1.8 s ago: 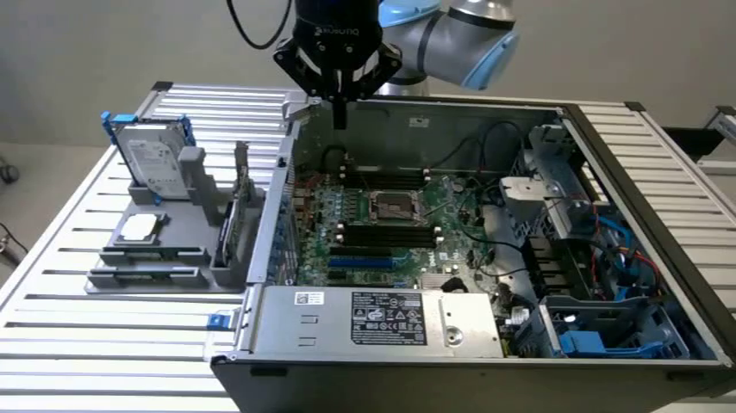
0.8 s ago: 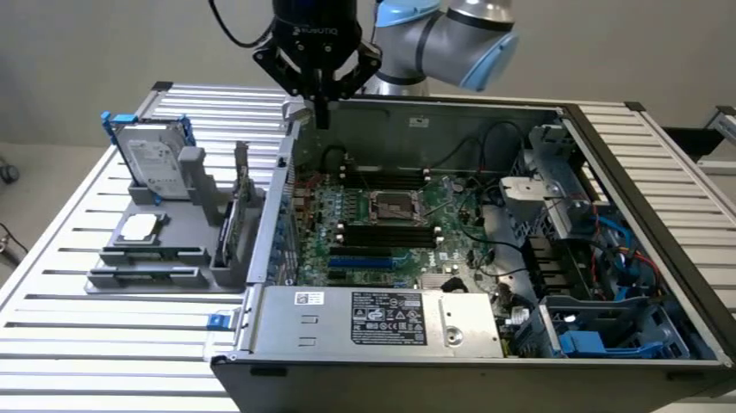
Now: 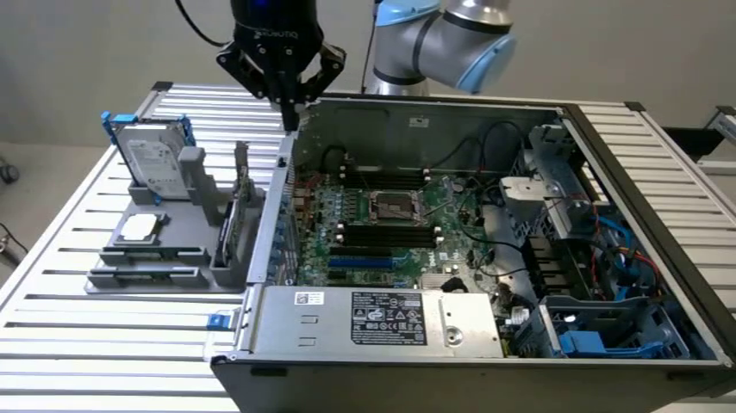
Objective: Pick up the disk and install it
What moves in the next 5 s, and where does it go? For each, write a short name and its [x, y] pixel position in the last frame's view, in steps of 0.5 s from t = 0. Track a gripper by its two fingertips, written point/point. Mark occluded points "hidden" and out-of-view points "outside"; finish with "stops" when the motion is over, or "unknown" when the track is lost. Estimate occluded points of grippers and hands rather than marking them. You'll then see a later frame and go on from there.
gripper: [298, 134]/[298, 134] [280, 136]/[279, 136] [262, 137]/[262, 137] [244, 133]/[244, 133] [227, 129]/[226, 129] [210, 125]/[209, 125] [193, 120]/[193, 120] [178, 115]/[177, 115] [163, 111]/[163, 111] [149, 109]/[148, 109] [135, 108]/[135, 108]

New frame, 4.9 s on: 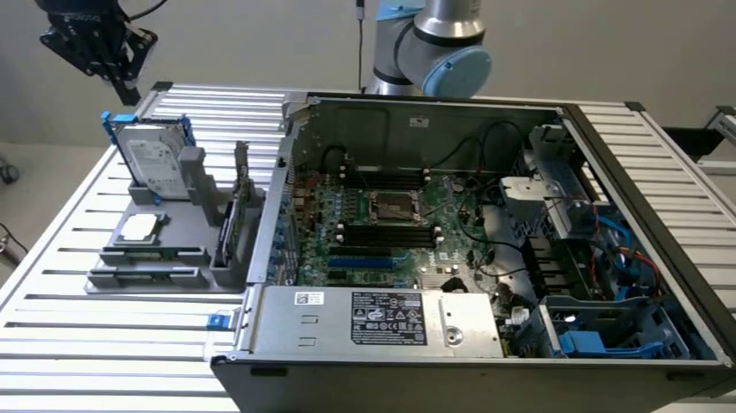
gripper: [138, 108]/[137, 108] [126, 105]/[125, 105] [123, 102]/[123, 102] [122, 103]/[122, 103] stops

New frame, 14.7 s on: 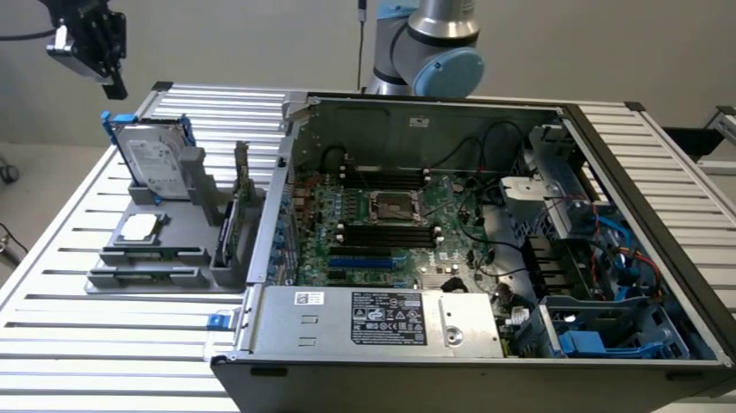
gripper: [122, 103]/[122, 103] [123, 102]/[120, 106] [127, 100]/[118, 111] [130, 103]/[119, 118] [132, 109]/[122, 124] [135, 114]/[125, 129] [137, 119]/[128, 135] [139, 125]/[130, 140] [141, 130]/[132, 146] [142, 136]/[134, 152] [141, 139]/[133, 155]

